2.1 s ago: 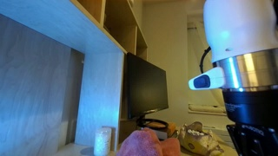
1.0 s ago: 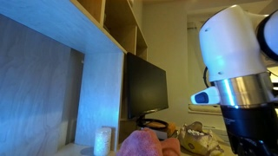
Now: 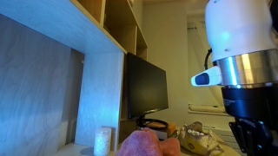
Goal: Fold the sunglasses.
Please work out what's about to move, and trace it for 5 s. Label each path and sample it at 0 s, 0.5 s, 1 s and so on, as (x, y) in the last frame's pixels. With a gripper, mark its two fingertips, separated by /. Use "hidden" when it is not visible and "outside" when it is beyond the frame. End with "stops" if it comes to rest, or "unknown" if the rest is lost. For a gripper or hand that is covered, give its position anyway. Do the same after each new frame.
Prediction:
gripper: outside outside outside outside outside outside outside outside outside (233, 149)/(234, 150) outside

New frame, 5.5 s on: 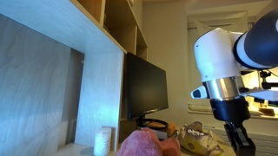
gripper: outside outside (241, 154)/outside outside outside outside outside outside outside outside outside

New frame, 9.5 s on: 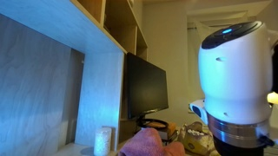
gripper: outside outside outside (222, 143)/outside outside outside outside outside outside outside outside

